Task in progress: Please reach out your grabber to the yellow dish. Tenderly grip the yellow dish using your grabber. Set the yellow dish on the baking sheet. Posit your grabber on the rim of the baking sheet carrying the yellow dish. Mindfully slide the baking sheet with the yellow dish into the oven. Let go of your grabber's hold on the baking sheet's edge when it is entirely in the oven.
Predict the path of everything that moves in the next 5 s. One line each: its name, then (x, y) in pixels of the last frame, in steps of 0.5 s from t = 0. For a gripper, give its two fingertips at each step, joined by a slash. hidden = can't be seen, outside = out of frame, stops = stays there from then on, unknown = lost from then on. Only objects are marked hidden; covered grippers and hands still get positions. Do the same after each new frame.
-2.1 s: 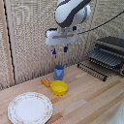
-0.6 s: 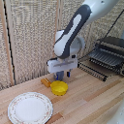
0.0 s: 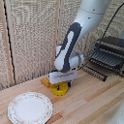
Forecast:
yellow dish: (59, 88) (59, 88) (58, 88) (56, 78) (56, 66) (55, 53) (63, 45) (76, 42) (85, 42) (93, 43) (97, 44)
gripper: (70, 86)/(60, 89) (69, 87)/(61, 89) (66, 88)/(64, 89) (65, 78)/(65, 78) (63, 62)/(62, 62) (63, 53)/(63, 53) (72, 45)/(72, 45) (84, 43)/(84, 43) (94, 44)/(94, 44) (101, 46)/(101, 46) (105, 47)/(105, 47)

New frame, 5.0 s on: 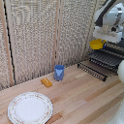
yellow dish: (97, 44) (101, 48) (100, 50) (100, 52) (100, 54) stops
gripper: (105, 47)/(105, 47) (109, 50)/(109, 50) (110, 55)/(109, 55) (109, 55)/(109, 55) (112, 54)/(107, 53) (116, 44)/(106, 43) (115, 40)/(105, 38) (117, 38)/(106, 37) (121, 35)/(110, 34) (122, 32)/(111, 32) (121, 32)/(109, 35)

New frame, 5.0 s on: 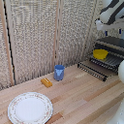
gripper: (121, 32)/(109, 35) (122, 34)/(110, 37) (117, 38)/(106, 42) (115, 41)/(105, 47) (112, 43)/(103, 50) (103, 44)/(95, 51) (101, 47)/(95, 55) (99, 50)/(95, 58) (96, 54)/(92, 62) (99, 55)/(95, 63) (103, 56)/(98, 65)

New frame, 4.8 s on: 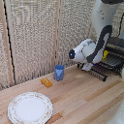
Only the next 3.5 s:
yellow dish: (100, 54) (100, 54) (100, 54) (101, 54) (102, 52) (103, 51) (105, 51) (106, 51)
grey baking sheet: (106, 58) (106, 58) (106, 58) (106, 57) (107, 56) (109, 55) (110, 55) (111, 55)
gripper: (101, 56)/(98, 64) (103, 57)/(99, 66) (103, 61)/(101, 66) (102, 61)/(101, 64) (103, 58)/(102, 61) (103, 57)/(102, 60) (105, 57)/(104, 60) (109, 56)/(108, 59)

